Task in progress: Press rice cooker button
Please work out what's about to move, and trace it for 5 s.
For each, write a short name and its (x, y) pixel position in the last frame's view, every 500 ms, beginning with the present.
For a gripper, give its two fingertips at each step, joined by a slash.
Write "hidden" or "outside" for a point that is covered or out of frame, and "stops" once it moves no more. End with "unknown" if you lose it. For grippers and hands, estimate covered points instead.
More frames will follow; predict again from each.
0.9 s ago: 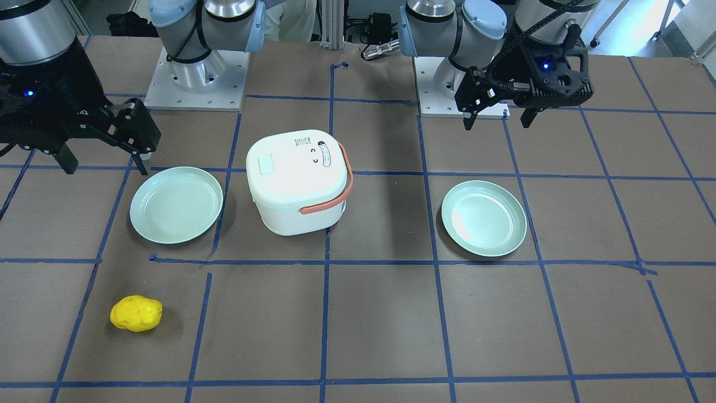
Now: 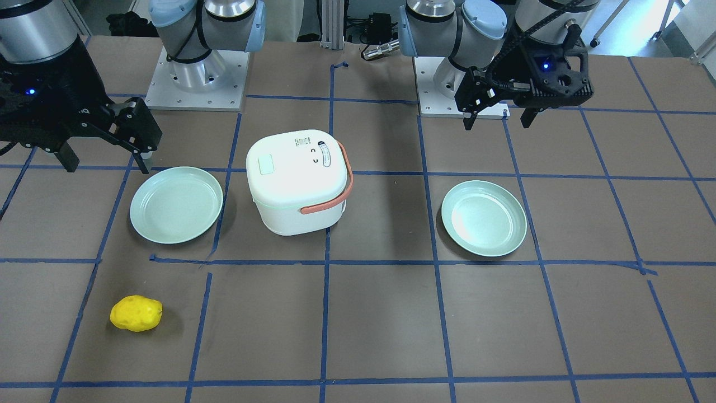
white rice cooker lid: (295, 163) (295, 163) (295, 163) (295, 163) (295, 163) (295, 163) (304, 156) (318, 144) (331, 132) (337, 128) (337, 128)
robot's right gripper: (145, 169)/(76, 167) (145, 169)/(76, 166) (150, 169)/(85, 167) (203, 162)/(177, 162) (250, 157)/(247, 157) (266, 160)/(264, 160) (267, 162)/(261, 162) (240, 159)/(192, 155) (156, 154)/(91, 151) (137, 154)/(70, 151) (154, 160)/(88, 158)

